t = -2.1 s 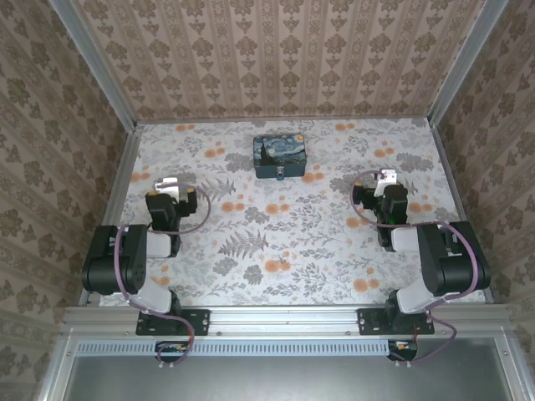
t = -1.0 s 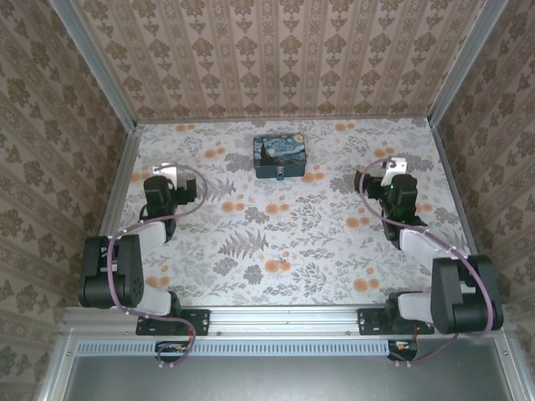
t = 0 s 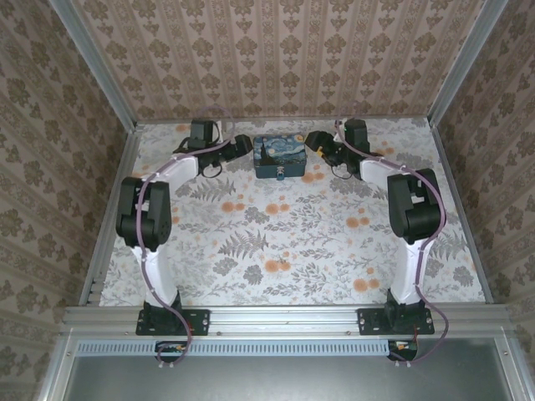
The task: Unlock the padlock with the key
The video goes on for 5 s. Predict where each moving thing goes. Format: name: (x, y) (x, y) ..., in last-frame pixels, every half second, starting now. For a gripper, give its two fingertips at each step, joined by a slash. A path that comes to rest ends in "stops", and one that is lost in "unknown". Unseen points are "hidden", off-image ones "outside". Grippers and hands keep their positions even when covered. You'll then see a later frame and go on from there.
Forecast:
Starry Night tin box: (280, 155) (280, 155) (282, 165) (285, 183) (284, 193) stops
small blue padlock: (280, 175) (280, 175) (283, 185) (285, 204) (284, 214) (283, 216) (283, 216) (283, 216) (283, 216) hidden hidden
robot's left gripper: (229, 155)/(249, 146) (249, 156)/(266, 145) (256, 160)/(273, 151) (261, 194)/(281, 187) (257, 194)/(279, 187) (239, 187)/(261, 178) (209, 201)/(229, 188) (212, 204)/(232, 191) stops
robot's right gripper: (306, 140)/(316, 150) (296, 148)/(306, 157) (301, 156)/(305, 160) (308, 186)/(314, 191) (302, 192)/(310, 199) (312, 198)/(322, 204) (283, 262)/(295, 258) (278, 269)/(290, 261) (276, 268)/(287, 256) (277, 267)/(286, 257) (281, 259)/(281, 258)

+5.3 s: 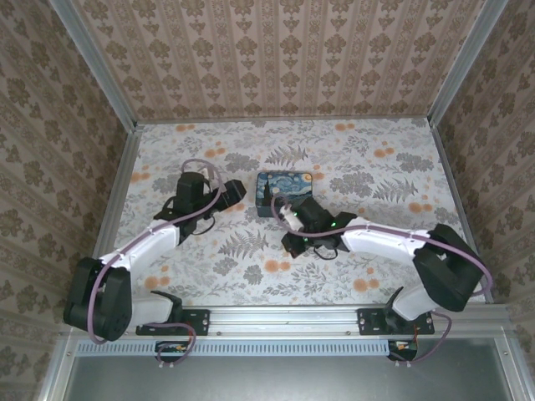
robot's left gripper: (221, 198)/(242, 188) (247, 192)/(265, 181) (245, 191)/(264, 180) (243, 192)/(263, 181) (240, 192)/(260, 181) (231, 195)/(250, 182) (223, 195)/(240, 180) (221, 197)/(236, 182) (221, 198)/(237, 183) (219, 202)/(235, 187) (217, 204)/(234, 190)
robot's right gripper: (284, 244)/(285, 244) (286, 210)/(286, 210) (289, 244)/(289, 244) (286, 244)/(296, 242) (286, 248)/(299, 245) (281, 246)/(294, 244) (281, 253)/(294, 251) (287, 252)/(292, 252) (287, 253)/(292, 252) (278, 257)/(287, 253) (276, 264)/(283, 259)

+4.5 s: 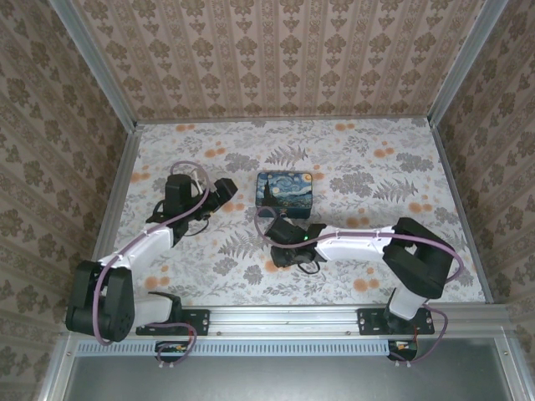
robot's left gripper: (219, 202)/(235, 187) (217, 204)/(234, 190) (218, 204)/(236, 190) (219, 203)/(236, 189) (219, 204)/(236, 190) (219, 203)/(237, 189) (220, 203)/(238, 189) (221, 203)/(240, 189) (232, 207)/(247, 190) (247, 200)/(251, 178) (259, 193)/(257, 172)
robot's right gripper: (278, 257)/(287, 253) (276, 264)/(283, 259) (279, 263)/(287, 256) (279, 259)/(288, 253) (282, 265)/(289, 259) (287, 260)/(287, 260) (280, 255)/(281, 254) (270, 236)/(271, 236) (266, 219)/(267, 219) (260, 184)/(260, 184) (255, 175)/(256, 174)

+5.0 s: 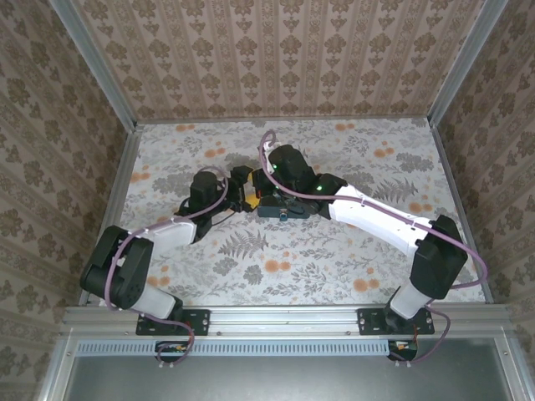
small metal key: hidden hidden hidden hidden hidden (264, 189) (266, 170) (273, 166) stops
robot's left gripper: (259, 193)/(257, 173) (264, 190)/(261, 172) (263, 186)/(261, 174) (263, 184)/(262, 176) (263, 182)/(262, 179) (262, 182)/(262, 182) (266, 162)/(266, 162) (274, 157)/(274, 157) (277, 154)/(277, 154) (277, 154)/(277, 154) (273, 159)/(279, 152)
robot's right gripper: (255, 175)/(256, 174) (255, 173)/(255, 172) (259, 176)/(260, 176) (261, 176)/(262, 176) (263, 173)/(264, 173) (267, 180)/(277, 179) (282, 177)/(292, 179) (273, 164)/(277, 167) (274, 162)/(276, 165) (274, 163)/(275, 164) (277, 166)/(277, 166)

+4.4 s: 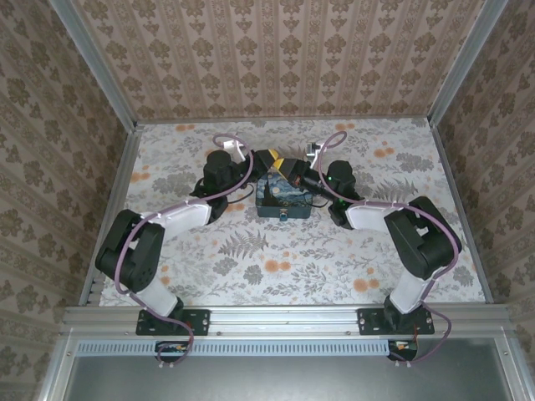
small metal key: (276, 162) (274, 164) (272, 167) (272, 170) (265, 166) (259, 162) (264, 167) (278, 177) (278, 177) (278, 177) (275, 168)
robot's left gripper: (277, 154)/(277, 154) (275, 157)/(280, 153) (259, 155)/(266, 147) (263, 173)/(271, 167) (263, 175)/(271, 169) (250, 169)/(256, 161) (257, 172)/(262, 166) (274, 179)/(278, 175) (275, 177)/(277, 175) (276, 176)/(276, 176) (274, 164)/(274, 164)
robot's right gripper: (274, 163)/(275, 165) (275, 164)/(276, 165) (279, 172)/(279, 172) (275, 182)/(275, 182) (276, 185)/(276, 185) (277, 188)/(277, 188) (275, 188)/(275, 188) (274, 186)/(274, 186) (274, 186)/(274, 187) (274, 186)/(275, 186) (290, 167)/(292, 171)

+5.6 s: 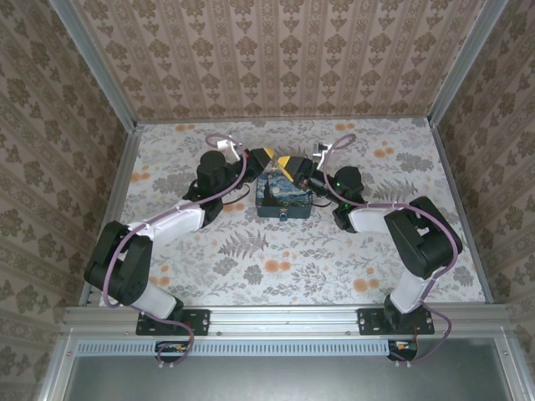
small metal key: (273, 161) (273, 160) (273, 160) (273, 160) (273, 164) (272, 170) (270, 177) hidden hidden hidden hidden
robot's left gripper: (272, 152)/(272, 152) (273, 153)/(273, 153) (273, 153)/(273, 153) (273, 153)/(273, 153) (272, 155)/(272, 155) (271, 157)/(271, 157) (250, 167)/(261, 157) (265, 213)/(286, 214) (274, 227)/(293, 231) (277, 218)/(295, 224) (281, 213)/(300, 219)
robot's right gripper: (279, 160)/(280, 164) (274, 163)/(274, 167) (273, 162)/(273, 164) (272, 163)/(273, 165) (273, 165)/(273, 165) (274, 166)/(274, 166) (289, 172)/(289, 172) (293, 184)/(293, 184) (301, 184)/(301, 184) stops

